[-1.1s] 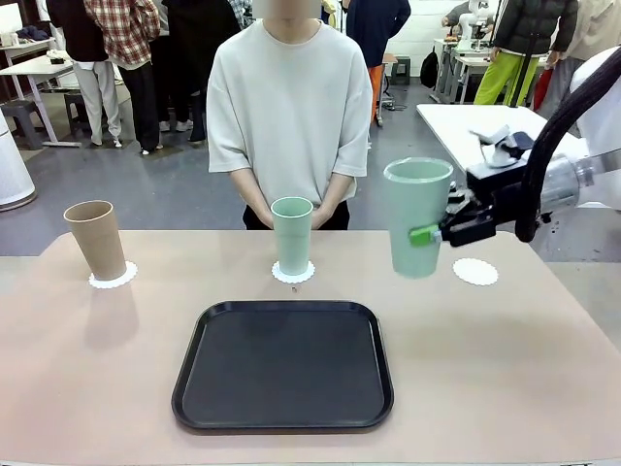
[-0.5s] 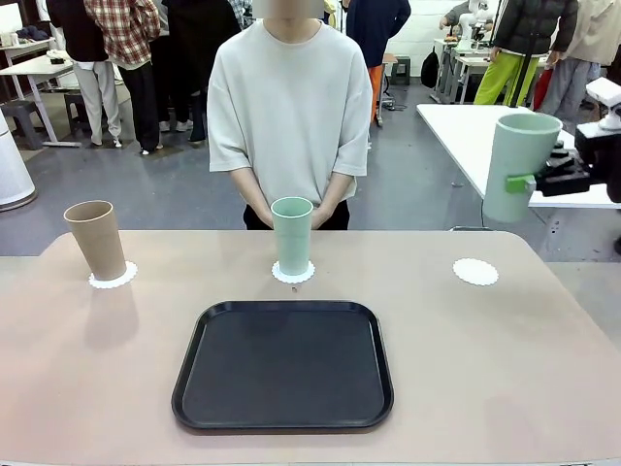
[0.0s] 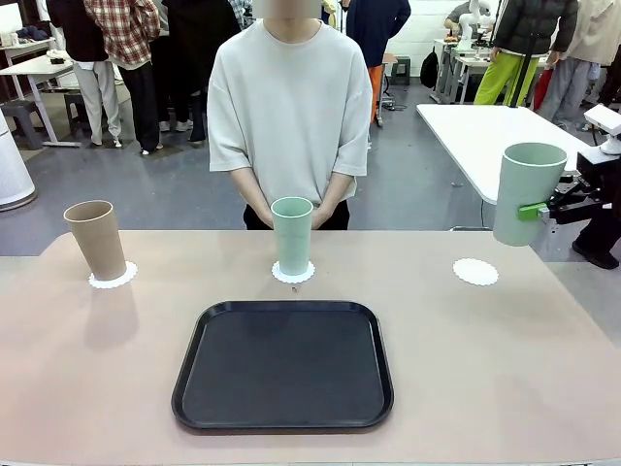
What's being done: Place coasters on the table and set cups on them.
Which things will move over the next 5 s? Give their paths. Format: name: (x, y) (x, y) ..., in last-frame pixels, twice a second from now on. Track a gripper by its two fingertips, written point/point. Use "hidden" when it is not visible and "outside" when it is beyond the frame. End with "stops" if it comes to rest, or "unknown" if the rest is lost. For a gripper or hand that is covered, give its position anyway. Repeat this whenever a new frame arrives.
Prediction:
green cup: (527, 193) (527, 193) (517, 198) (509, 216) (498, 231) (491, 235) (487, 239) stops
robot's right gripper: (505, 192)/(520, 212) (505, 191)/(520, 212) (495, 198)/(511, 218) (486, 218)/(502, 236) (480, 230)/(494, 247) (471, 231)/(484, 248) (471, 235)/(484, 251) (471, 237)/(484, 255) (474, 241)/(489, 260) (488, 246)/(502, 262) (515, 246)/(524, 260)

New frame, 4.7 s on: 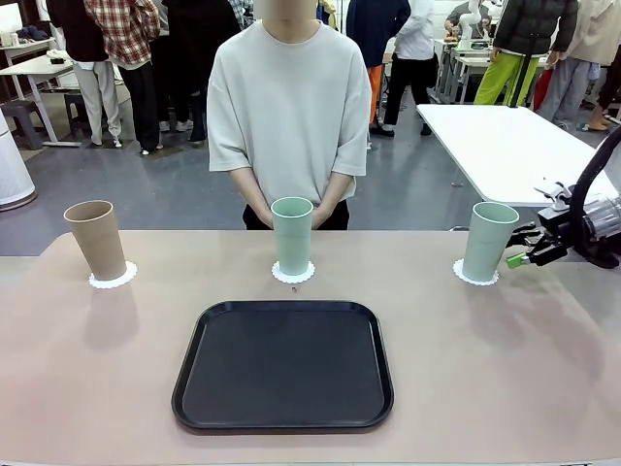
robot's right gripper: (497, 249)/(510, 263) (538, 237)/(542, 253) (568, 215)/(575, 236) (562, 211)/(572, 233) (563, 211)/(574, 233) (563, 211)/(573, 233) (557, 216)/(543, 229) (584, 240)/(549, 251) (568, 250)/(551, 237) (603, 263)/outside outside

